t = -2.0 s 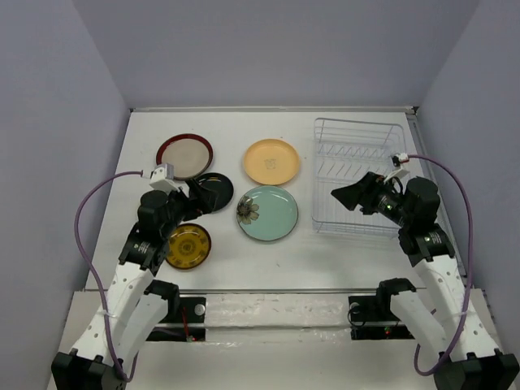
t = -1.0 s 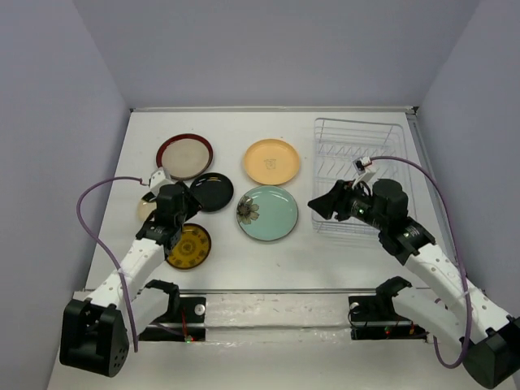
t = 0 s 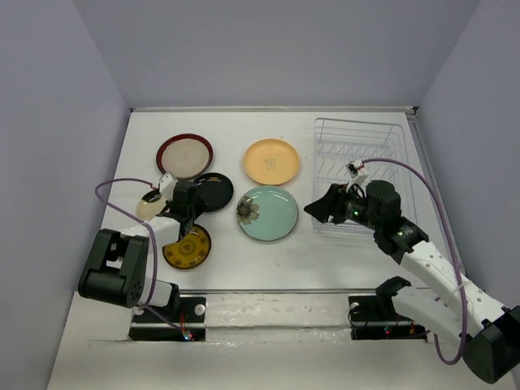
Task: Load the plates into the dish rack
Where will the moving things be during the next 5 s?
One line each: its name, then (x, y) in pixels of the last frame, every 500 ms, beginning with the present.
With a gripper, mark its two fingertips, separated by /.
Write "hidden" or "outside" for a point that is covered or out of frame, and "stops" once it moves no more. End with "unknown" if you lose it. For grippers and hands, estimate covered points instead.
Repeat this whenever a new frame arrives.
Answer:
black plate: (213, 193) (213, 193) (212, 194) (211, 194) (215, 194) (234, 191) (248, 200) (261, 197) (367, 138) hidden hidden
robot's left gripper: (194, 207)/(201, 200) (194, 203)/(194, 202) (188, 206)/(194, 199) (191, 203)/(193, 201) (190, 200)/(190, 200) (205, 184)/(205, 184) (222, 195)/(222, 195) (218, 188)/(234, 192) (206, 192)/(228, 201) (208, 198)/(230, 212) (210, 200)/(231, 214)
robot's right gripper: (304, 207)/(314, 206) (303, 206)/(313, 204) (303, 202)/(313, 200) (302, 203)/(312, 201) (299, 201)/(310, 199) (263, 204)/(278, 197) (257, 195)/(273, 189) (277, 182)/(277, 182) (387, 137)/(388, 138) (419, 138)/(420, 138) (416, 136)/(416, 136)

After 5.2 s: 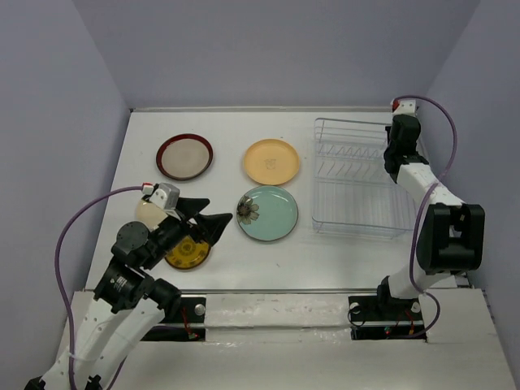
teal flower plate: (267, 213) (267, 213) (267, 213) (267, 213) (267, 213) (270, 213) (262, 214) (263, 220) (263, 221) (305, 184) (376, 123)
robot's left gripper: (210, 200)/(232, 213) (213, 199)/(236, 210) (213, 205)/(237, 208) (224, 218)/(246, 214) (235, 215)/(254, 210) (247, 209)/(247, 209) (232, 211)/(232, 211) (233, 214)/(233, 214) (238, 206)/(238, 206) (213, 189)/(235, 196) (206, 196)/(229, 206)
robot's right gripper: (409, 142)/(410, 142) (394, 135)/(415, 141) (346, 141)/(365, 149) (309, 187)/(324, 187) (308, 196)/(321, 194) (306, 203)/(317, 200) (293, 205)/(305, 199) (282, 212)/(296, 206) (283, 215)/(285, 214) (305, 185)/(306, 185) (394, 130)/(396, 130)

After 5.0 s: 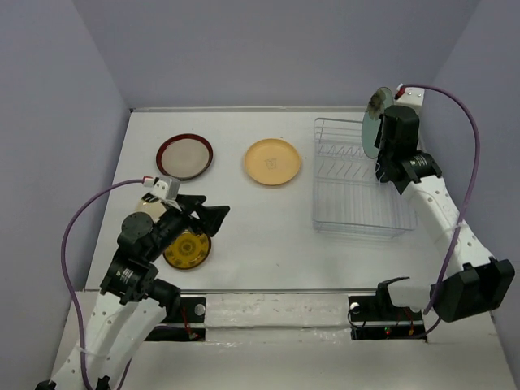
teal flower plate: (377, 123) hidden hidden (385, 154) stops
red-rimmed plate: (184, 157) (184, 157) (184, 157) (184, 157) (184, 157) (184, 157) (185, 156) (188, 154) (194, 148) (212, 155) (236, 172)
robot's left gripper: (206, 196)/(229, 206) (210, 200)/(231, 212) (210, 200)/(231, 212) (214, 201)/(237, 208) (194, 191)/(217, 185) (164, 177)/(183, 161) (160, 176)/(174, 163) (168, 166)/(168, 165) (170, 161)/(170, 161) (192, 158)/(192, 158) (204, 172)/(204, 171)
robot's right gripper: (394, 130)/(396, 130) (409, 137)/(411, 138) (395, 152)/(397, 153) (381, 142)/(409, 150) (331, 163)/(351, 168) (299, 202)/(312, 196) (302, 210)/(313, 200) (297, 211)/(309, 203) (290, 200)/(304, 193) (272, 164)/(288, 160) (262, 167)/(278, 165)

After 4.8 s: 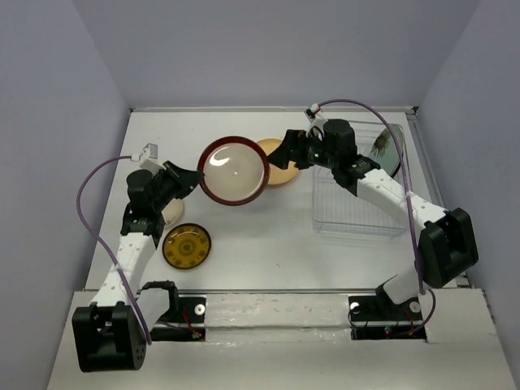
red-rimmed plate: (233, 171) (240, 174) (289, 145) (368, 120) (372, 130) (366, 144) (365, 151) (369, 153) stops
light orange plate: (272, 162) (272, 162) (272, 162) (272, 162) (272, 162) (272, 162) (272, 162) (272, 162) (272, 162) (272, 162) (262, 169)
robot's left gripper: (201, 172)/(201, 172) (208, 173)/(209, 173) (208, 178)/(222, 179) (222, 192)/(235, 198) (224, 192)/(236, 199) (221, 191)/(233, 196) (218, 190)/(231, 190) (220, 187)/(238, 180) (233, 163)/(250, 157) (244, 163)/(246, 163) (229, 160)/(229, 160)
robot's right gripper: (266, 158)/(284, 156) (263, 176)/(265, 176) (293, 161)/(296, 161) (400, 126)/(405, 127) (388, 134)/(393, 134) (373, 152)/(378, 152) (362, 153)/(385, 158) (362, 139)/(390, 147) (332, 179)/(351, 181) (325, 187)/(341, 187) (309, 192)/(323, 189)

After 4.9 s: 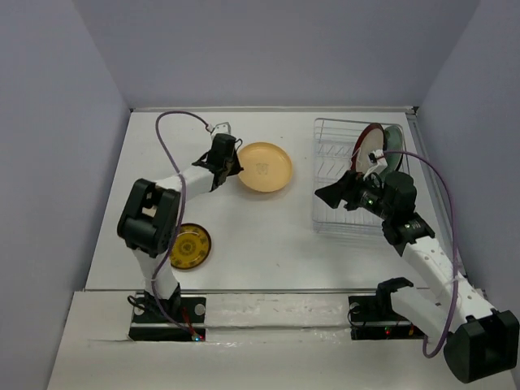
light orange plate: (263, 167) (258, 174) (257, 184) (277, 160) (352, 132) (360, 141) (354, 150) stops
robot's left gripper: (237, 164)/(237, 164) (223, 171)/(223, 171) (222, 181)/(222, 181) (210, 184)/(234, 184) (198, 188)/(223, 194) (201, 190)/(225, 200) (202, 191)/(226, 201) (202, 191)/(227, 200) (189, 186)/(216, 190) (174, 184)/(201, 182) (175, 184)/(202, 183)
robot's right gripper: (315, 191)/(330, 190) (284, 189)/(297, 180) (265, 195)/(281, 187) (288, 168)/(292, 168) (375, 132)/(379, 133) (372, 147)/(376, 147) (366, 154)/(370, 154) (358, 146)/(382, 150) (288, 158)/(297, 157) (211, 231)/(221, 226) (203, 239)/(210, 237)

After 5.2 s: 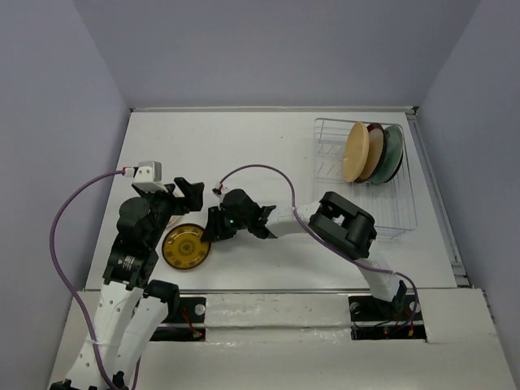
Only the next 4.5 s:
yellow patterned plate: (187, 246) (185, 249) (228, 212) (289, 145) hidden (341, 152) (337, 156) stops
robot's left gripper: (175, 184)/(202, 183) (175, 184)/(202, 183) (175, 183)/(202, 183) (182, 185)/(208, 190) (189, 189)/(215, 197) (190, 190)/(216, 198) (191, 190)/(217, 196) (188, 189)/(213, 186) (154, 213)/(169, 195) (148, 235)/(157, 212)
robot's right gripper: (202, 240)/(207, 238) (205, 240)/(205, 240) (228, 213)/(228, 213) (348, 130)/(348, 130) (358, 126)/(358, 126) (354, 139)/(354, 139) (341, 145)/(352, 143) (323, 150)/(338, 149) (276, 195)/(287, 190) (279, 191)/(289, 185)

